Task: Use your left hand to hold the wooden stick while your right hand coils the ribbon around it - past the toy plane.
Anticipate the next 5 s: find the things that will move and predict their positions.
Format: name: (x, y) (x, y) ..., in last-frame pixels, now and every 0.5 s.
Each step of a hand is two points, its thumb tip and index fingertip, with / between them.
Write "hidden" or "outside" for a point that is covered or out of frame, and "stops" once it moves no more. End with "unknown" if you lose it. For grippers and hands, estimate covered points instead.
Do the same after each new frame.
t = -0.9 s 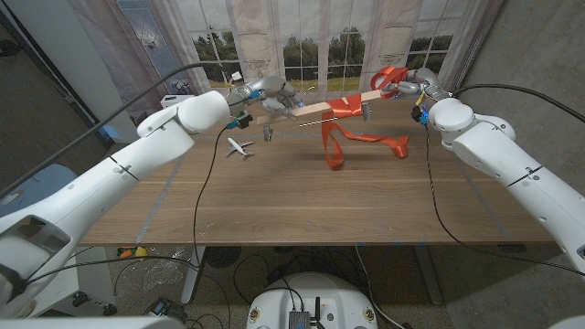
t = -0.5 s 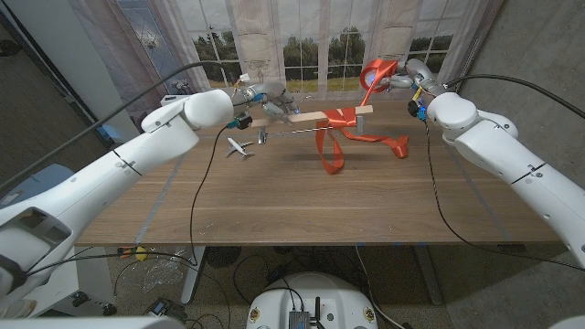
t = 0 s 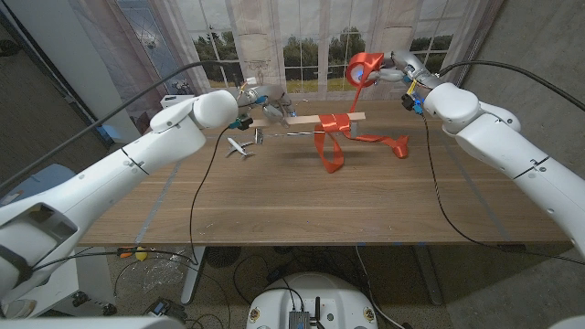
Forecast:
wooden hanger with metal clips: (306, 122) (303, 122) (300, 112) (302, 97) (305, 89) (305, 96) (302, 107) (299, 122) (300, 133) (300, 139) (298, 148)
red ribbon spool: (363, 70) (354, 64) (356, 62) (364, 71) (370, 81) (373, 96) (374, 112) (373, 128) (373, 139) (376, 147) (380, 153)
red satin ribbon: (346, 133) (342, 131) (339, 123) (339, 116) (340, 111) (340, 115) (339, 122) (337, 130) (337, 135) (338, 137) (338, 141)
left robot hand: (284, 123)/(294, 114) (282, 122)/(291, 113) (279, 114)/(287, 104) (280, 102)/(286, 90) (280, 96)/(286, 83) (280, 102)/(286, 89) (278, 113)/(284, 100) (277, 127)/(282, 115) (277, 135)/(282, 124) (280, 141)/(285, 131) (283, 143)/(287, 134)
right robot hand: (367, 77)/(373, 64) (358, 71)/(365, 57) (360, 71)/(367, 54) (369, 81)/(375, 63) (372, 90)/(380, 74) (374, 102)/(382, 87) (374, 115)/(382, 102) (373, 130)/(380, 118) (373, 140)/(382, 130) (375, 148)/(385, 139) (376, 152)/(389, 143)

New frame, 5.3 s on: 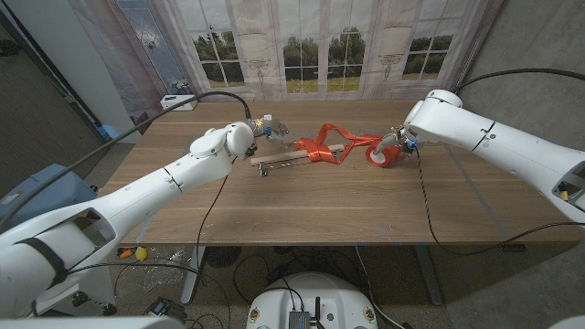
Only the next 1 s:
left robot hand: (286, 143)/(289, 133) (288, 139)/(287, 122) (290, 127)/(288, 111)
right robot hand: (376, 152)/(390, 143) (371, 139)/(387, 135) (368, 131)/(383, 126)

